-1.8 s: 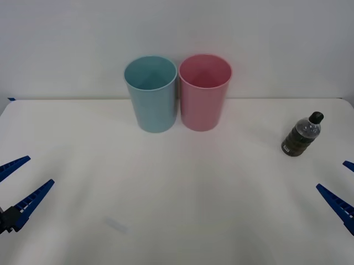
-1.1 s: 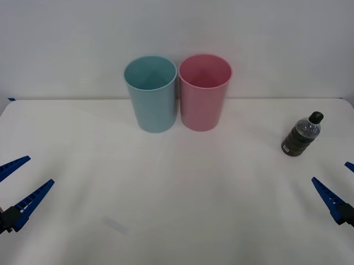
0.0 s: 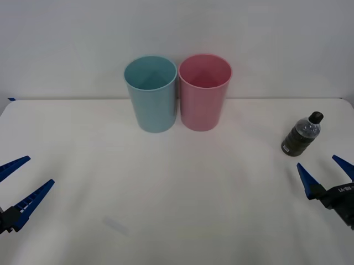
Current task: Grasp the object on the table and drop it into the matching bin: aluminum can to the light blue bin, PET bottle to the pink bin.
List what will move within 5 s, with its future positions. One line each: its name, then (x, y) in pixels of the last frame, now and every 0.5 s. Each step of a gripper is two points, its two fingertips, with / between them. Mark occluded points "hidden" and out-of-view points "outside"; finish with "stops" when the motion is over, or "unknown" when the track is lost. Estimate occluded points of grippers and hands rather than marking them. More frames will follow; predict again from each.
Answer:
PET bottle with black cap: (301, 135) (301, 135) (301, 135) (301, 135) (300, 134) (298, 133) (296, 131) (293, 128) (292, 115) (294, 79) (281, 49)
robot's right gripper: (301, 166)/(334, 159) (297, 157)/(328, 151) (291, 147)/(321, 142) (285, 139)/(314, 134) (282, 134)/(311, 130) (293, 132)/(300, 131) (288, 129)/(294, 128) (283, 126)/(289, 125) (280, 113)/(285, 111) (279, 80)/(284, 79) (267, 47)/(272, 44)

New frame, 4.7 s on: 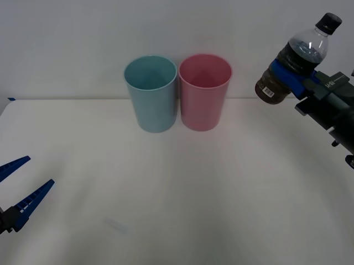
PET bottle with black cap: (295, 62) (268, 39) (241, 31) (219, 30) (208, 53) (204, 91) hidden hidden hidden hidden hidden
robot's right gripper: (277, 62)/(283, 60) (254, 38)/(260, 36) (229, 32)/(235, 29) (206, 31)/(211, 28) (196, 33)/(208, 28) (190, 38)/(216, 28) (201, 48)/(227, 36) (226, 67)/(253, 53) (257, 99)/(284, 81) (279, 132)/(307, 112) (294, 171)/(320, 147)

